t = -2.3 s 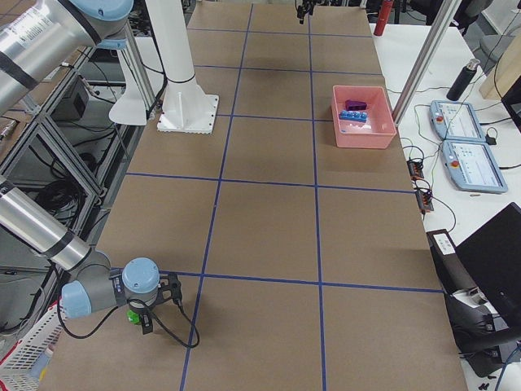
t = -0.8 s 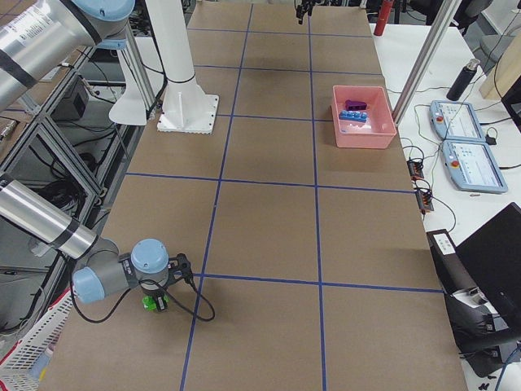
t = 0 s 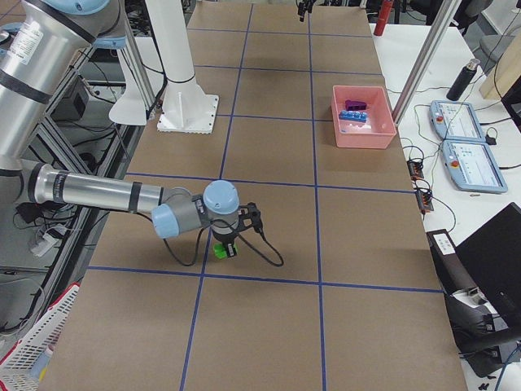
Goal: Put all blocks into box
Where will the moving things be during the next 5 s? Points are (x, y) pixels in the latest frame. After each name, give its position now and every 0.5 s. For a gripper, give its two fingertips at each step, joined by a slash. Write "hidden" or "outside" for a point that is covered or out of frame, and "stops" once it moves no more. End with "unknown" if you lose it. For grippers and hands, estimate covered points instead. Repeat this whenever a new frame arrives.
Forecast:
green block: (223, 250) (260, 208) (297, 165) (327, 132) (342, 117) (357, 103) (355, 112) (352, 124) (350, 128) (350, 128) hidden
robot's left gripper: (309, 12)/(301, 20) outside/(302, 7) outside outside outside outside outside stops
robot's right gripper: (224, 243)/(227, 252) (279, 203)/(282, 212) (311, 158)/(314, 166) (331, 120)/(333, 127) (349, 104)/(351, 110) (360, 96)/(361, 101) (362, 97)/(363, 102) (361, 96)/(361, 105) (362, 93)/(364, 106) (361, 93)/(365, 107) (356, 124)/(360, 143)

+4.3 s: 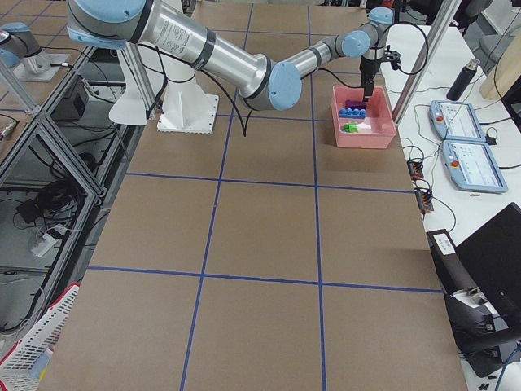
robot's right gripper: (362, 89)/(365, 102) (360, 108)/(363, 125) (342, 152)/(348, 173) (307, 204)/(316, 228) (269, 235)/(272, 263) (264, 235)/(266, 263) (265, 232)/(267, 260) (265, 227)/(268, 255) stops

